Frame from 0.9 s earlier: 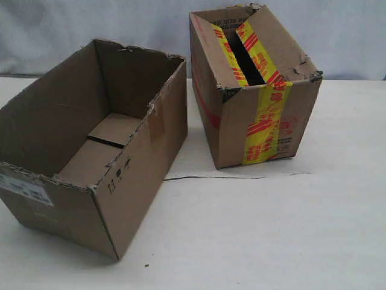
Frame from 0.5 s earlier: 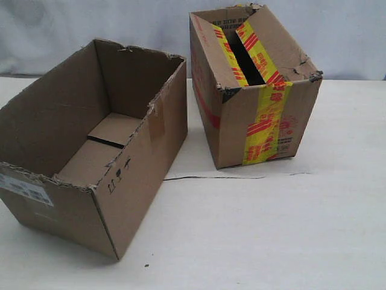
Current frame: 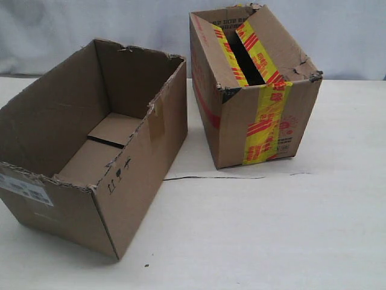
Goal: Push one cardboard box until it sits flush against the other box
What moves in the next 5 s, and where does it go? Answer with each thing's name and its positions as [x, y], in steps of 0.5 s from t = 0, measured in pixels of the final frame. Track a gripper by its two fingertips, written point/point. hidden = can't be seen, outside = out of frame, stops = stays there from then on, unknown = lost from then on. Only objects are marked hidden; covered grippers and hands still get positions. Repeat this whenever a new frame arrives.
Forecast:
open cardboard box with white label: [96, 145] [96, 145] [101, 139] [114, 126] [126, 114] [135, 102] [144, 92] stops
black gripper: outside outside [52, 221]/[40, 201] [77, 204]/[62, 187] [113, 191]/[97, 172] [145, 176]/[129, 156] [164, 155]/[147, 136] [138, 163]/[126, 138] [74, 179]/[63, 165] [35, 193]/[26, 184] outside

